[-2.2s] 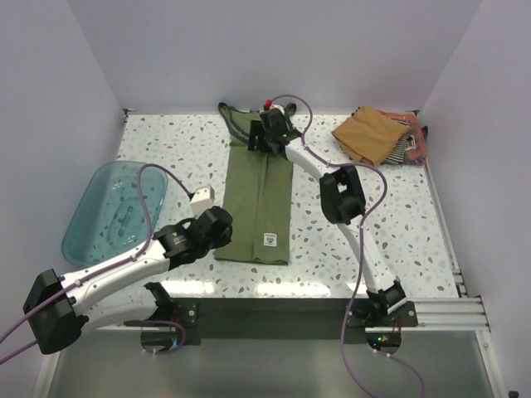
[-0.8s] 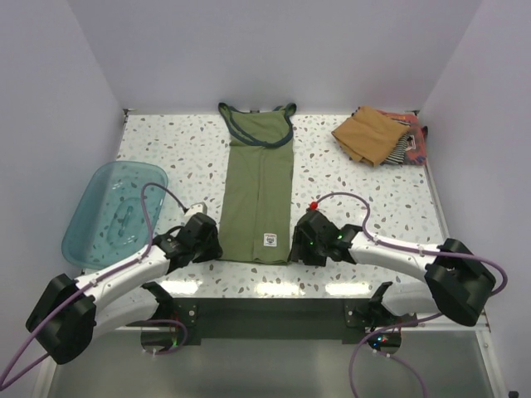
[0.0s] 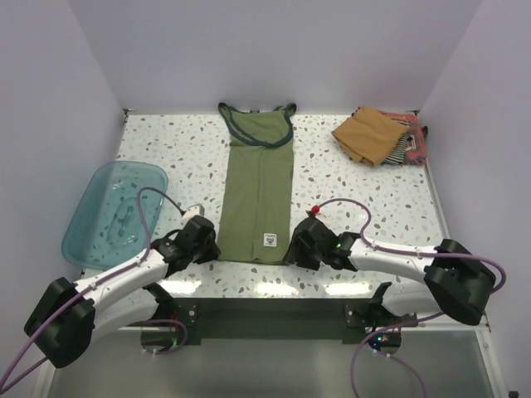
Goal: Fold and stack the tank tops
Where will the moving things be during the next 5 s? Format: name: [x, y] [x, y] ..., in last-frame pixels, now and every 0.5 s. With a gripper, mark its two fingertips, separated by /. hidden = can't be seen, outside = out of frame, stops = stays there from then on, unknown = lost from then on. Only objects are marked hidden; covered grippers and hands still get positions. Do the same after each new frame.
olive green tank top: [258, 187] [258, 187] [258, 199] [259, 208] [259, 190] [259, 180] [259, 174] [259, 174] [259, 174] [262, 186] [267, 207]
robot's left gripper: [213, 254]/[219, 252] [216, 253]/[217, 253] [226, 276]/[226, 276] [230, 286]/[230, 286] [230, 236]/[230, 236] [226, 185]/[226, 185] [214, 171]/[230, 165] [227, 199]/[235, 196] [239, 200]/[244, 198] [239, 223]/[243, 221] [231, 258]/[240, 255]
robot's right gripper: [284, 260]/[296, 264] [280, 262]/[283, 263] [290, 279]/[291, 279] [291, 289]/[291, 289] [286, 238]/[286, 238] [281, 188]/[281, 189] [281, 170]/[296, 173] [280, 202]/[292, 202] [276, 212]/[286, 212] [277, 226]/[288, 225] [280, 265]/[297, 263]

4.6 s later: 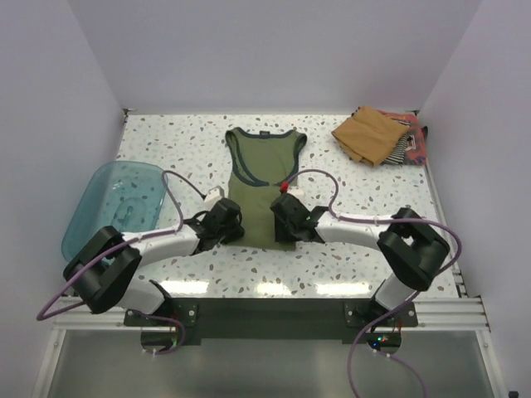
olive green tank top: [263, 189] [268, 212] stops
robot's left gripper: [239, 233]/[243, 231] [231, 249]/[242, 245] [215, 159]/[222, 154] [221, 155]/[225, 152] [236, 147]/[239, 146] [245, 142]/[248, 141] [239, 145]/[245, 141] [235, 146]/[243, 143] [241, 149]/[245, 148] [244, 148]/[245, 148] [254, 141]/[254, 141]
robot's right gripper: [277, 237]/[288, 236] [281, 256]/[300, 255] [315, 161]/[330, 168] [320, 160]/[332, 167] [315, 155]/[324, 162] [314, 151]/[315, 152] [318, 152]/[323, 154] [314, 157]/[320, 160] [309, 157]/[317, 161] [305, 158]/[314, 161] [304, 149]/[312, 153]

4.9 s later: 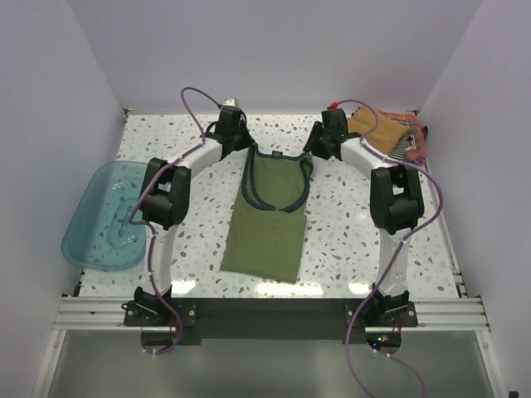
olive green tank top: [269, 215] [269, 216] [269, 216] [269, 216] [269, 215] [269, 207] [270, 201] [270, 196] stops
robot's left gripper: [252, 142]/[253, 141] [255, 152]/[256, 152] [255, 152]/[255, 152] [254, 152]/[255, 151] [254, 151]/[254, 151] [251, 144]/[252, 144] [249, 137]/[260, 132] [252, 127]/[265, 122] [253, 125]/[266, 121] [253, 122]/[266, 118] [252, 127]/[266, 122]
robot's right gripper: [304, 150]/[313, 153] [303, 159]/[308, 161] [307, 156]/[308, 156] [305, 154]/[305, 154] [303, 156]/[303, 156] [293, 145]/[305, 149] [285, 135]/[302, 141] [284, 131]/[302, 138] [283, 131]/[301, 138] [284, 126]/[301, 134] [282, 118]/[298, 127]

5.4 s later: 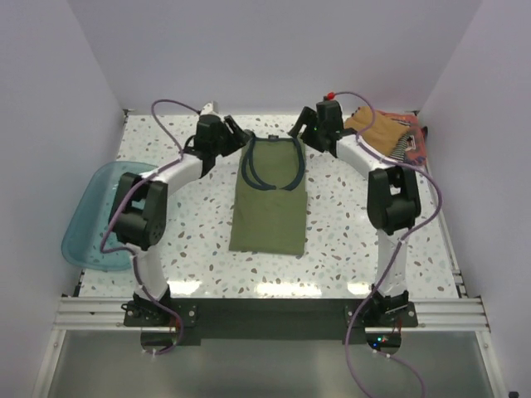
olive green tank top: [270, 195] [270, 195] [270, 195] [270, 195] [270, 195] [268, 208] [270, 210] [273, 197] [274, 179] stops
robot's left gripper: [238, 144]/[249, 137] [225, 213]/[237, 208] [223, 244]/[235, 240] [224, 247]/[235, 243] [233, 245]/[237, 243] [236, 260]/[236, 260] [234, 253]/[234, 253] [245, 209]/[245, 209] [247, 144]/[257, 139] [235, 128]/[245, 122] [246, 176]/[255, 173]
robot's right gripper: [290, 134]/[307, 143] [289, 215]/[309, 220] [296, 246]/[311, 251] [296, 250]/[307, 255] [298, 251]/[302, 253] [300, 262]/[300, 262] [300, 264]/[300, 264] [303, 215]/[303, 215] [301, 140]/[312, 146] [301, 147]/[315, 153] [298, 183]/[317, 187]

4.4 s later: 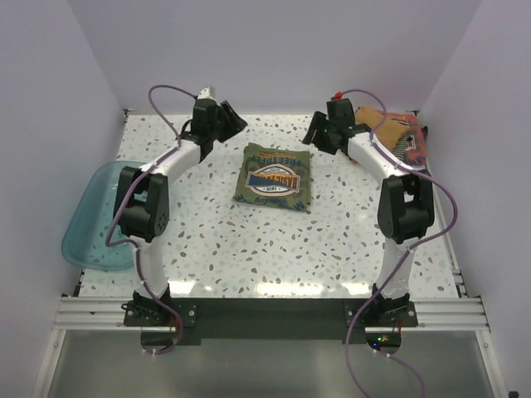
olive green tank top: [274, 178] [274, 178] [274, 178] [274, 178] [275, 178] [285, 175] [305, 165] [326, 151] [357, 133] [371, 135] [373, 137]
robot's left gripper: [235, 130]/[246, 124] [246, 171]/[255, 168] [242, 181]/[251, 179] [239, 186]/[247, 183] [240, 186]/[248, 184] [242, 175]/[254, 172] [236, 149]/[250, 145] [237, 167]/[250, 164] [238, 170]/[251, 168] stops
robot's right gripper: [303, 143]/[318, 148] [296, 178]/[314, 182] [300, 177]/[318, 183] [292, 173]/[306, 180] [292, 177]/[297, 181] [298, 179]/[299, 179] [323, 151]/[323, 151] [341, 132]/[342, 132] [373, 111]/[374, 110] [388, 128]/[409, 130] [363, 132]/[388, 137]

